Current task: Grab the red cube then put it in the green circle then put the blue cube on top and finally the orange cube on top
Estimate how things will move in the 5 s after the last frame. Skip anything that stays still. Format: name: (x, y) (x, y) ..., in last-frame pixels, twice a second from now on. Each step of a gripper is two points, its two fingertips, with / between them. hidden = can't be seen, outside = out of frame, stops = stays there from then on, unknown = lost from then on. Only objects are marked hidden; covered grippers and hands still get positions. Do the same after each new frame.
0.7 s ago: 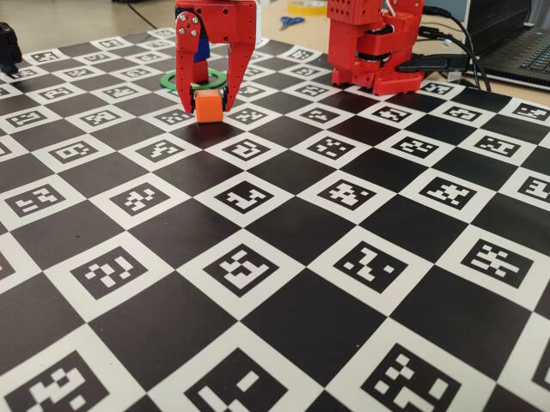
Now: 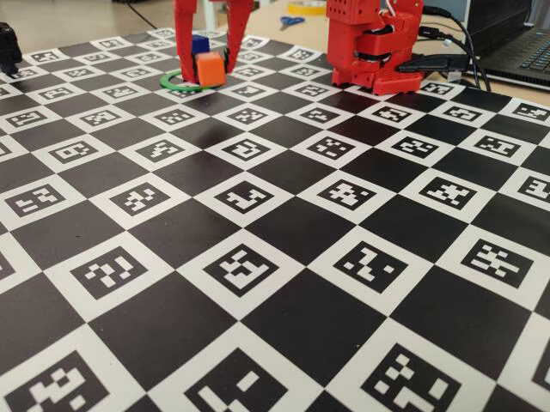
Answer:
orange cube: (211, 70) (200, 38) (189, 6) (192, 2) (187, 11) (193, 19) (193, 22) stops
red robot gripper: (191, 82)/(229, 73) outside outside (176, 7)/(206, 2) (173, 18)/(201, 11) (179, 28)/(205, 21) (179, 31)/(206, 23) (172, 32)/(206, 25) (163, 31)/(209, 25) (165, 30)/(217, 25) outside

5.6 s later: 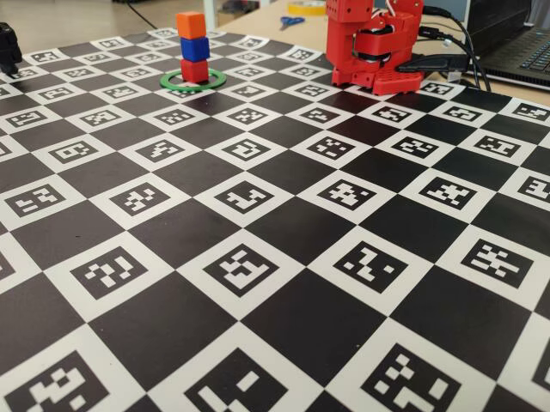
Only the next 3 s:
red robot gripper: outside outside (239, 49)/(244, 51) (257, 66)/(261, 67) (266, 84)/(271, 85) (276, 93)/(282, 95) (289, 99)/(294, 100)

